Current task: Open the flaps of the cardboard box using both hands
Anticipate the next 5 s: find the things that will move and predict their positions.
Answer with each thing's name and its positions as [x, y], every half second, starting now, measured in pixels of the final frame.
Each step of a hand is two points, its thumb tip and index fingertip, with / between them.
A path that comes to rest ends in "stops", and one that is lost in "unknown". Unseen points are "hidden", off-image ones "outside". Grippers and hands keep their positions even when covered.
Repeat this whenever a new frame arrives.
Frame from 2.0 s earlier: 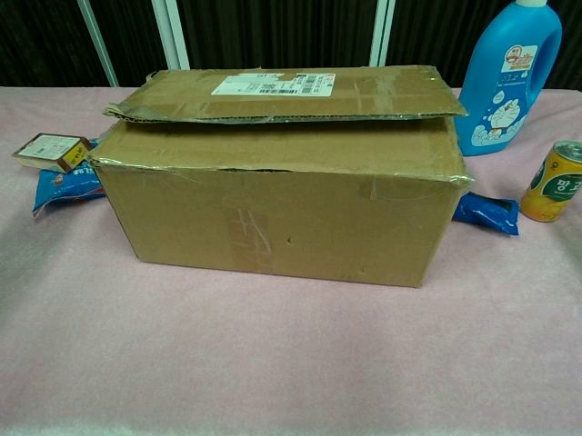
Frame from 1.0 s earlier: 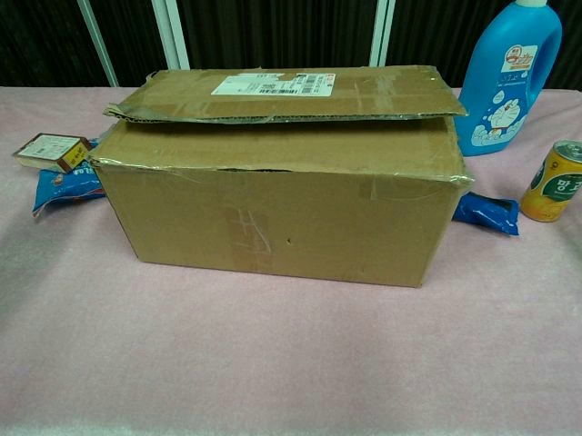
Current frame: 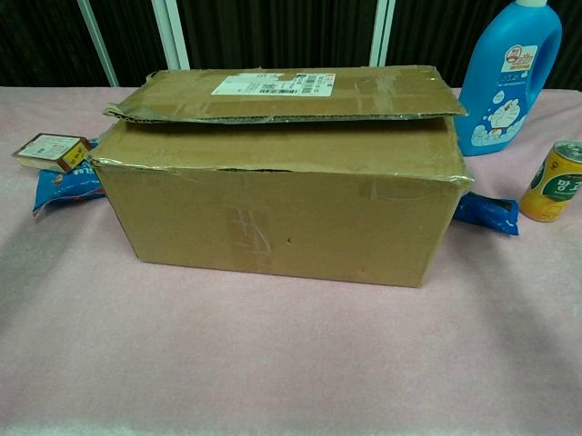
brown cardboard box: [282, 169] [282, 169] [282, 169] [282, 168] [282, 147] [282, 147] [282, 169] stops
right robot hand: outside [480, 122]/[523, 57] [458, 135]/[501, 78] [424, 115]/[460, 66] [401, 20]/[432, 0] outside outside outside outside outside outside

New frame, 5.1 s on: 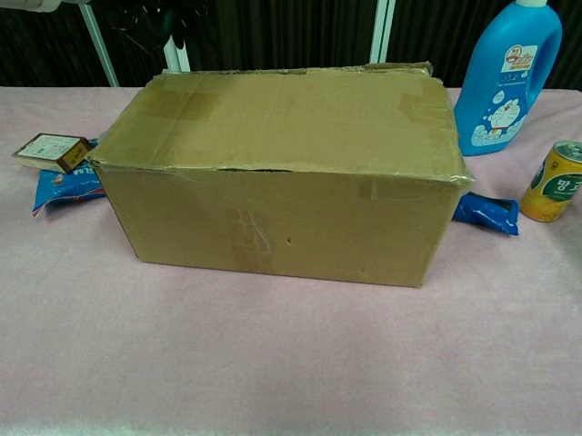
brown cardboard box: [282, 169] [282, 169] [282, 169] [282, 160] [281, 144] [281, 140] [282, 141] [283, 141] [285, 178] [287, 231] [286, 225]
left robot hand: [159, 45]/[179, 47] [184, 67]/[210, 75] [188, 75]/[209, 77] [190, 46]/[209, 45] outside outside [136, 23]/[155, 18] outside outside [151, 39]/[156, 93] [137, 78]/[205, 57]

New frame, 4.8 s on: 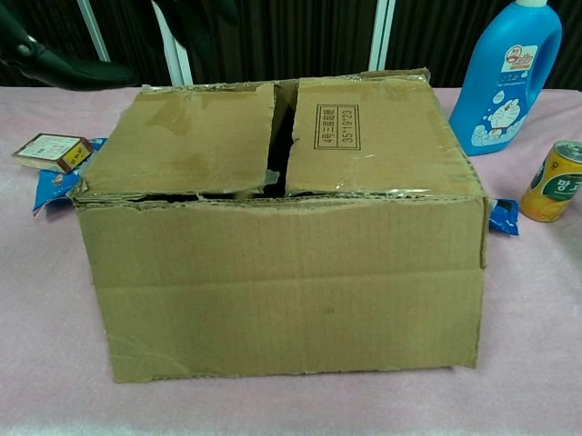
brown cardboard box: [286, 225] [286, 225] [286, 225] [286, 225] [286, 225] [286, 225] [291, 225] [296, 224] [298, 222] [299, 219] [300, 216]
right robot hand: outside outside outside [369, 29]/[326, 84] [315, 78]/[296, 133] [290, 104]/[283, 156] [300, 125]/[292, 161] [304, 107]/[296, 138] [316, 74]/[308, 108] [345, 40]/[335, 77] [380, 16]/[371, 53]

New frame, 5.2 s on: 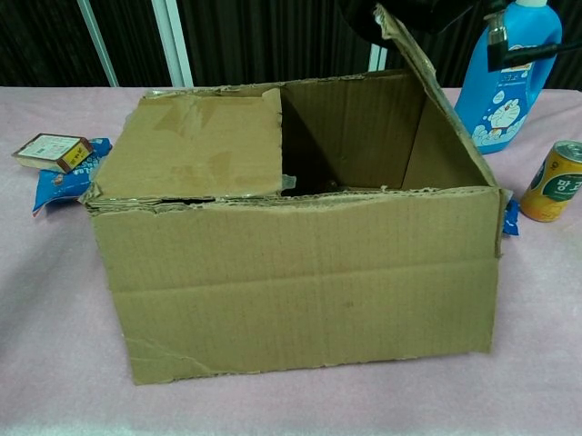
brown cardboard box: [300, 214] [301, 205] [304, 205] [310, 201] [315, 198] [310, 206] [301, 216] stops
left robot hand: outside outside outside outside outside outside outside outside outside [225, 18]/[259, 50] [292, 67]/[313, 107]
right robot hand: [393, 8]/[388, 45] [428, 0]/[413, 18] [408, 0]/[387, 14] outside outside outside outside outside outside outside outside

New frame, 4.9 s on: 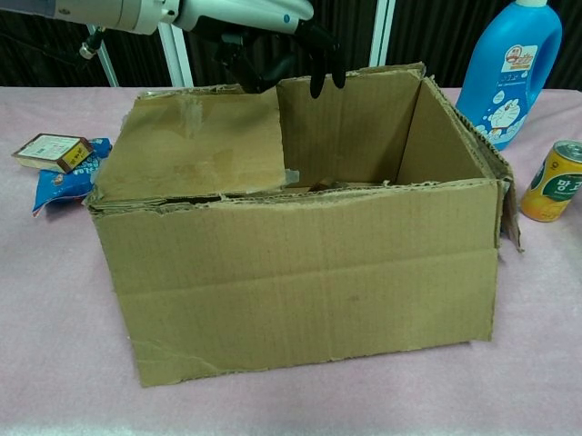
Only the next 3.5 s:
brown cardboard box: [301, 216] [301, 216] [298, 216] [296, 213] [290, 213] [281, 209] [273, 206] [273, 211]
left robot hand: [291, 59]/[315, 96] [298, 98]/[305, 148] [306, 95]/[281, 125] [296, 35]/[263, 76] [237, 7]/[208, 31] outside outside outside

